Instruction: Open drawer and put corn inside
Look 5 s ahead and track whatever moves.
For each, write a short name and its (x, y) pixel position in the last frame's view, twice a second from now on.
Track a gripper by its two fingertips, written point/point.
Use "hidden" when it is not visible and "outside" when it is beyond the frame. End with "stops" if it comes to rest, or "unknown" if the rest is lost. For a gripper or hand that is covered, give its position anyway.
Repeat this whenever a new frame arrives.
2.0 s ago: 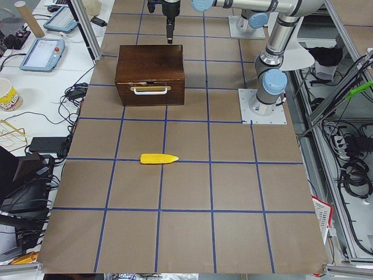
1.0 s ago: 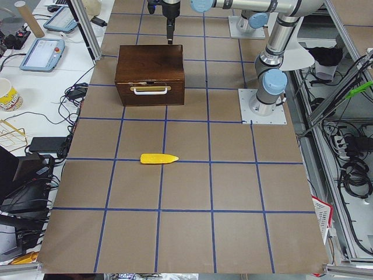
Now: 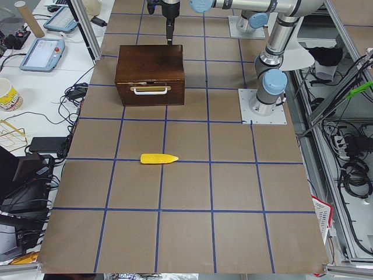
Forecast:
robot's left gripper: (170, 45)/(171, 33) (167, 50)/(168, 38) (164, 69)/(165, 55) (160, 89)/(160, 74) (154, 99)/(154, 83) (150, 104)/(150, 88) (149, 106)/(149, 89) stops

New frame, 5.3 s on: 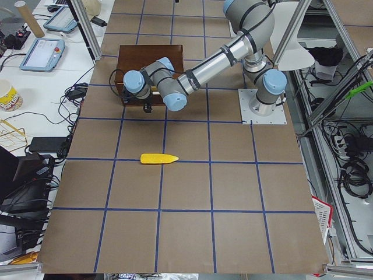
wooden drawer with white handle: (151, 91) (151, 91) (151, 92) (151, 93) (150, 94) (150, 96) (150, 98) (151, 99) stops
robot's left gripper: (151, 109)/(150, 93) (151, 109)/(150, 93) (151, 111)/(150, 96) (150, 113)/(150, 97) (150, 117)/(150, 101) (150, 120)/(150, 104) (151, 123)/(150, 106) (152, 125)/(150, 108) (153, 127)/(151, 111) stops

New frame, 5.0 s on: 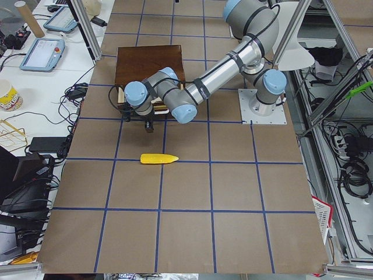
yellow corn cob: (159, 159) (159, 159) (159, 159) (159, 159) (159, 159) (159, 159) (159, 159) (157, 160) (155, 137) (152, 112) (150, 93)
robot's left gripper: (152, 129)/(151, 113) (152, 130)/(151, 114) (152, 130)/(151, 113) (149, 138)/(149, 122) (148, 158)/(151, 142) (151, 165)/(155, 150) (151, 166)/(154, 154) (151, 164)/(152, 157) (147, 154)/(149, 147) (145, 121)/(146, 117) (143, 93)/(144, 89)

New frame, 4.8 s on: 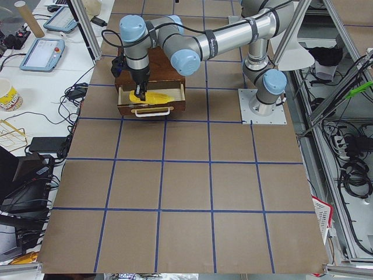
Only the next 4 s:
yellow corn cob: (151, 98) (149, 86) (150, 87) (151, 90) (151, 92) (151, 96) (151, 99) stops
robot's left gripper: (144, 102)/(145, 97) (143, 89)/(143, 85) (145, 95)/(145, 91) (145, 94)/(145, 89) (145, 96)/(146, 89) (145, 95)/(146, 81) (150, 73)/(149, 59) (162, 49)/(162, 37) (169, 45)/(169, 33)

